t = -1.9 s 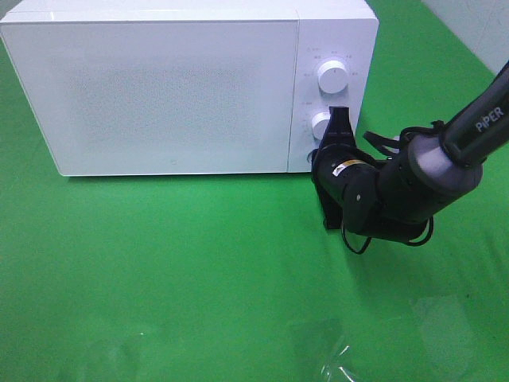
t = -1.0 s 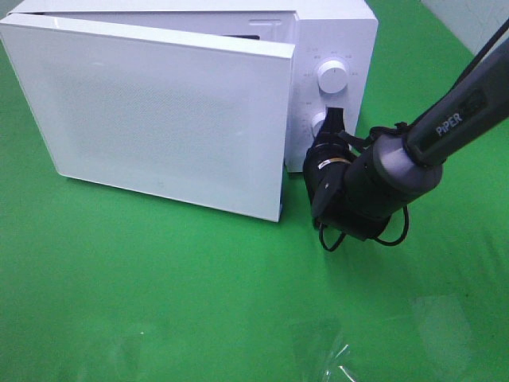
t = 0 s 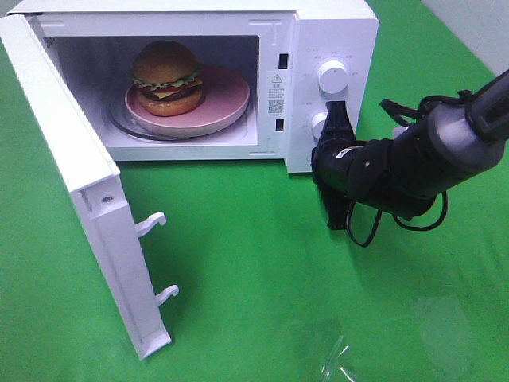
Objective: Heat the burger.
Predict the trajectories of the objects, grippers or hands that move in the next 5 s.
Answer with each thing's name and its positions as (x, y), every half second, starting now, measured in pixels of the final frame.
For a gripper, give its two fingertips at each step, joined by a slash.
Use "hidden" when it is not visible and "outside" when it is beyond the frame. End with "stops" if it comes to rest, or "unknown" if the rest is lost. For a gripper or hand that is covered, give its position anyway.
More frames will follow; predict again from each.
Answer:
right gripper: (317, 157)/(317, 162) (309, 193)/(312, 198) (310, 210)/(317, 214) (328, 234)/(336, 238) (332, 234)/(339, 238) (337, 237)/(345, 240) (344, 231)/(349, 235) (328, 203)/(334, 209) (312, 176)/(320, 183) (279, 163)/(287, 170) (250, 156)/(259, 163)

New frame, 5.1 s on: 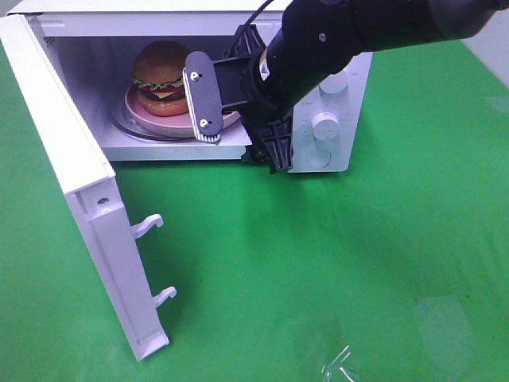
burger: (168, 79) (168, 79) (168, 79) (168, 79) (168, 79) (168, 79) (168, 79) (168, 79) (168, 79) (169, 79) (179, 78)
right gripper: (244, 155)/(254, 162) (227, 155)/(236, 160) (209, 154)/(218, 159) (192, 154)/(200, 158) (192, 163)/(198, 170) (206, 160)/(212, 167) (213, 158)/(219, 166) (213, 151)/(219, 160) (208, 142)/(212, 152) (207, 128)/(210, 139) (208, 123)/(211, 133)

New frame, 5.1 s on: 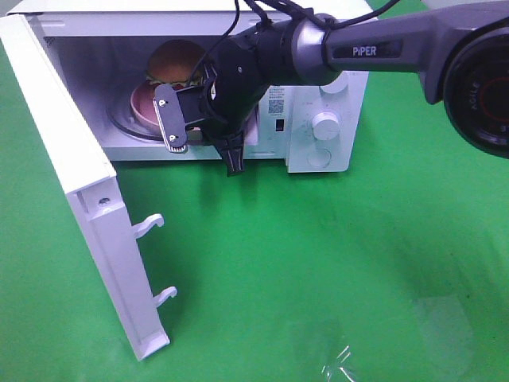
pink plate: (193, 99) (190, 105) (186, 111) (186, 123) (202, 138) (229, 147) (270, 157) (321, 160) (391, 152) (477, 160) (504, 168)
burger: (181, 78) (175, 81) (169, 84) (166, 94) (180, 108) (208, 114) (247, 117) (294, 115) (367, 101) (458, 112) (498, 121)
right gripper: (208, 122)/(212, 131) (213, 126)/(216, 135) (217, 130)/(220, 139) (224, 140)/(226, 149) (245, 154)/(247, 163) (278, 163)/(280, 173) (327, 174)/(330, 184) (384, 178)/(386, 189) (460, 171)/(462, 182) (502, 180)/(503, 191) (507, 189)/(507, 201)

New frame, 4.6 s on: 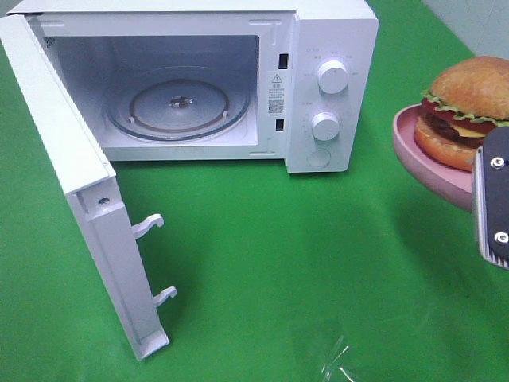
pink plate: (495, 163) (507, 170) hidden hidden hidden hidden hidden hidden hidden hidden hidden
burger: (477, 115) (504, 122) hidden hidden hidden hidden hidden hidden hidden hidden hidden
right gripper: (507, 183)/(507, 194) (507, 191)/(507, 202) (507, 218)/(507, 228) (507, 249)/(507, 259) (507, 280)/(507, 290) (507, 291)/(507, 301) (507, 297)/(507, 307) (504, 297)/(503, 307) (497, 295)/(496, 305) (487, 294)/(487, 305) (466, 300)/(472, 307)

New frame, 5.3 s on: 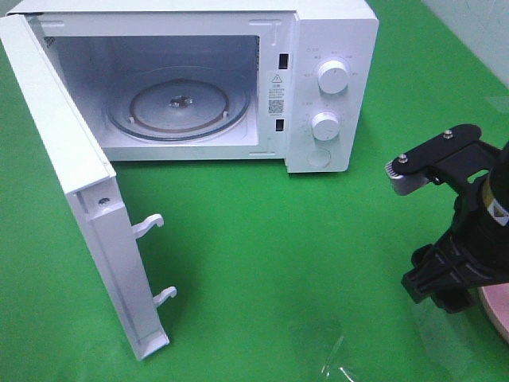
right gripper: (452, 304)/(462, 309) (491, 291)/(496, 293) outside outside outside outside outside outside outside outside outside

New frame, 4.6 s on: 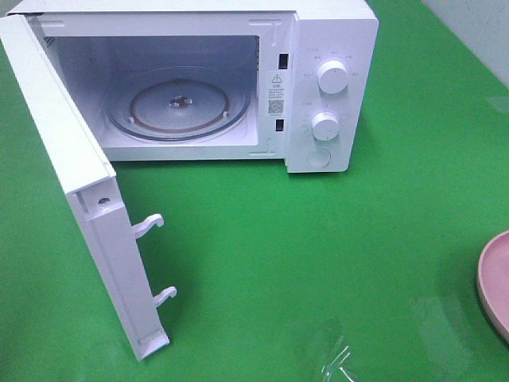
white microwave door: (78, 172) (78, 172) (78, 172) (78, 172) (83, 169) (108, 154) (132, 139) (150, 124) (156, 111) (162, 100) (162, 97)
left gripper: outside outside outside outside outside outside outside (124, 113)/(130, 119) (163, 96)/(169, 102) (202, 83)/(207, 89) (229, 92)/(234, 97)

